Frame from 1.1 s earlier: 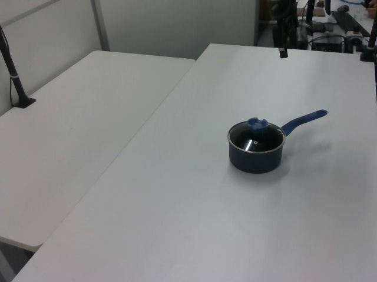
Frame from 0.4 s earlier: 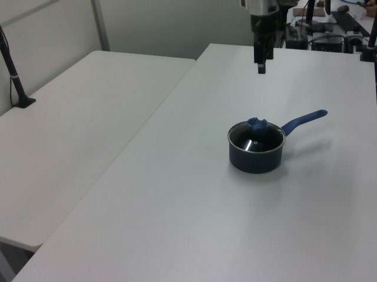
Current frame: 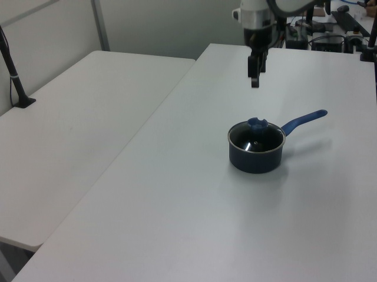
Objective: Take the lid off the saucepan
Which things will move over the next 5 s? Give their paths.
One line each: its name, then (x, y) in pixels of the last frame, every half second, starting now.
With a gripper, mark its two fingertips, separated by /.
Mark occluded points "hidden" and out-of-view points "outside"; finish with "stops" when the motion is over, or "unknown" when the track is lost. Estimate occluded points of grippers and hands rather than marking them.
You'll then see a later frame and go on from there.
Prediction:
glass lid with blue knob: (257, 136) (257, 136) (257, 136) (256, 137) (256, 137) (258, 128) (265, 111) (274, 91) (281, 102) (288, 111) (290, 115)
gripper: (262, 74)/(256, 88) (253, 106)/(247, 123) (252, 115)/(247, 131) (256, 121)/(253, 137) (256, 125)/(254, 136) (257, 117)/(255, 128) (264, 98)/(262, 108) (274, 80)/(271, 89) (282, 92)/(278, 101) (288, 101)/(284, 109) (291, 105)/(288, 114)

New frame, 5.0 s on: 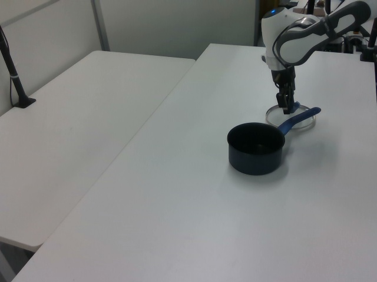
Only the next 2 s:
gripper: (291, 105)/(288, 114) (292, 103)/(287, 115) (288, 86)/(281, 100) (282, 57)/(272, 69) (290, 43)/(280, 55)

